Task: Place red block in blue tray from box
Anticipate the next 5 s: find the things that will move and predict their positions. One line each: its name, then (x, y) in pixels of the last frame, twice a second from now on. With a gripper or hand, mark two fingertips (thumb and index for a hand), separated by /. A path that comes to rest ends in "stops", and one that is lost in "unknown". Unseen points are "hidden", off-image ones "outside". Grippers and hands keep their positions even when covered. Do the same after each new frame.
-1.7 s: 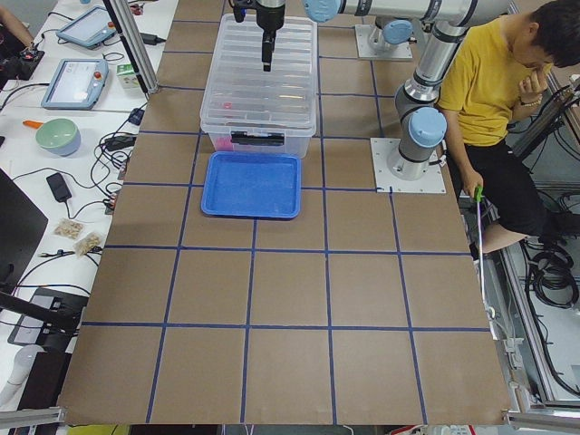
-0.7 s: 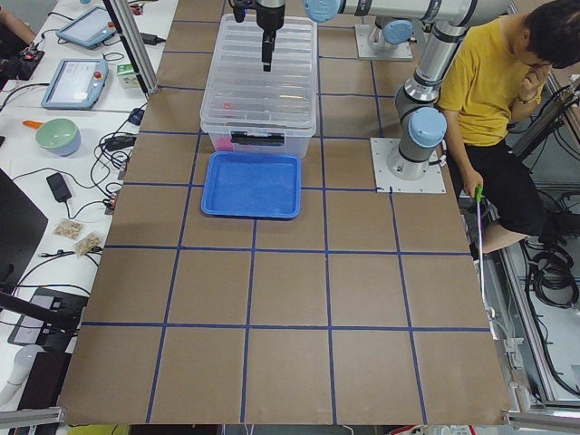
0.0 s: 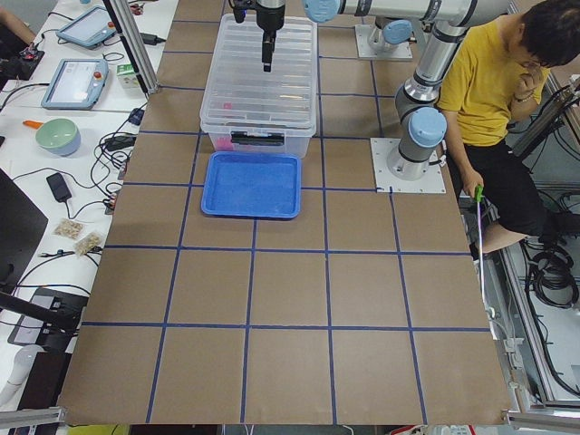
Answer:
clear plastic box lid: (263, 69) (263, 69) (263, 66) (264, 57) (265, 48) (266, 40) (266, 38) stops
human hand on the right: (526, 73)/(527, 63) (524, 71)/(528, 63) (521, 71)/(527, 63) (517, 70)/(522, 63) (512, 70)/(517, 62) (510, 70)/(515, 62) (518, 71)/(523, 63) (525, 71)/(532, 64) (526, 80)/(534, 76) (525, 90)/(534, 91) (524, 101)/(535, 107)
robot's left gripper: (267, 72)/(270, 54) (267, 72)/(270, 54) (267, 72)/(270, 54) (267, 72)/(270, 54) (267, 72)/(270, 54) (267, 72)/(270, 54) (267, 72)/(270, 54) (267, 72)/(270, 55) (267, 78)/(270, 60) (270, 107)/(272, 90) (272, 124)/(273, 107)
robot's right gripper: (262, 11)/outside (264, 21)/(267, 9) (265, 23)/(268, 11) (264, 18)/(267, 6) (264, 10)/outside (264, 4)/outside (265, 0)/outside outside outside outside outside

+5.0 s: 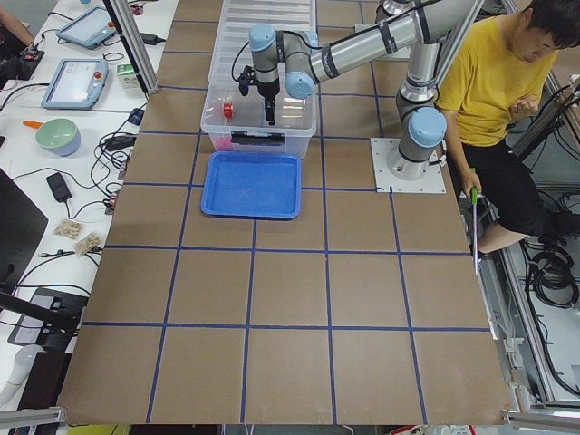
human hand on the right: (524, 101)/(535, 107) (518, 98)/(519, 106) (512, 94)/(504, 105) (504, 111)/(494, 122) (495, 148)/(490, 157) (488, 175)/(486, 183) (487, 174)/(485, 182) (487, 174)/(484, 181) (483, 171)/(485, 184) (479, 169)/(485, 187) (477, 167)/(486, 189)
robot's left gripper: (272, 125)/(273, 107) (273, 130)/(274, 113) (273, 134)/(274, 117) (274, 140)/(274, 122) (277, 145)/(277, 128) (278, 147)/(278, 131) (277, 144)/(277, 134) (273, 138)/(274, 131) (265, 122)/(265, 115) (255, 110)/(255, 103) (246, 132)/(247, 124)

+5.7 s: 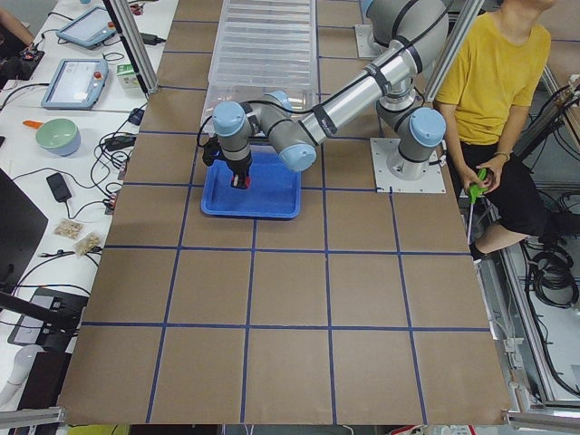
red block: (241, 181) (247, 185) (251, 188) stops
robot's left gripper: (244, 188)/(247, 180) (251, 193)/(253, 184) (254, 195)/(256, 184) (247, 193)/(252, 171) (245, 147)/(250, 125) (260, 84)/(266, 66) (270, 63)/(275, 46) (270, 72)/(272, 54) stops
robot's right gripper: outside outside outside outside outside outside outside outside outside outside (279, 2)/outside

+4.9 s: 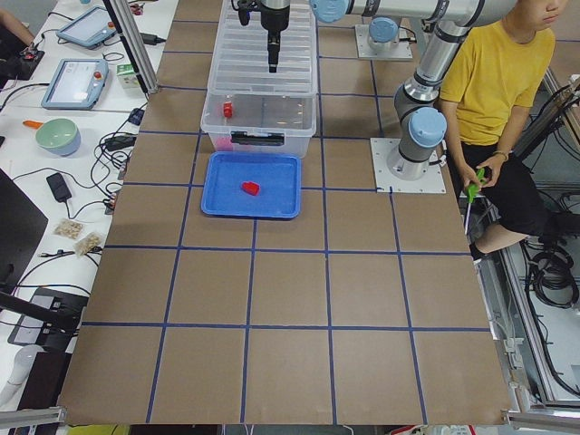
clear plastic box lid: (266, 41) (265, 50) (264, 58) (263, 62) (263, 66) stops
robot's right gripper: (280, 1)/outside (278, 8)/outside (278, 14)/(279, 4) (278, 18)/(280, 8) (278, 19)/(280, 9) (279, 21)/(280, 11) (278, 21)/(280, 11) (278, 21)/(279, 11) (273, 7)/outside outside outside

